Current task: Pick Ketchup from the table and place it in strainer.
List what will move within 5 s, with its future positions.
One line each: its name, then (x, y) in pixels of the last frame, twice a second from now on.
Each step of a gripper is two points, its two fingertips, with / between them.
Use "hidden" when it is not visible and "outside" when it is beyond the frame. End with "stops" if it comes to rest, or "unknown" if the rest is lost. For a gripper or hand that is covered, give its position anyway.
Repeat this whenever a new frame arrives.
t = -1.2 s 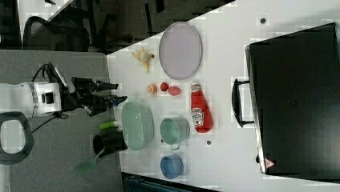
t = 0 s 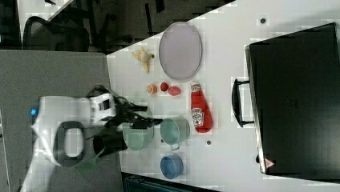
red ketchup bottle: (200, 110) (200, 110) (200, 110) (199, 110) (195, 111) (192, 112) (169, 113) (132, 113) (123, 118) (129, 125) (135, 131)
robot gripper: (162, 121)/(148, 108) (178, 116)/(169, 111) (194, 113)/(189, 112) (202, 114)/(199, 112) (200, 114)/(196, 112) (197, 115)/(193, 113) (175, 116)/(171, 114) (137, 117)/(133, 116) (127, 123)/(123, 121) (132, 130)/(128, 129) (132, 136)/(128, 133)

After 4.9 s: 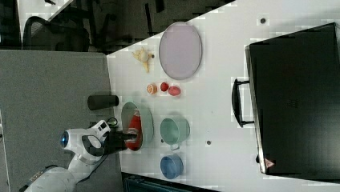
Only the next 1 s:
robot gripper: (136, 136)/(133, 135) (121, 134)/(114, 128) (105, 131)/(95, 120)

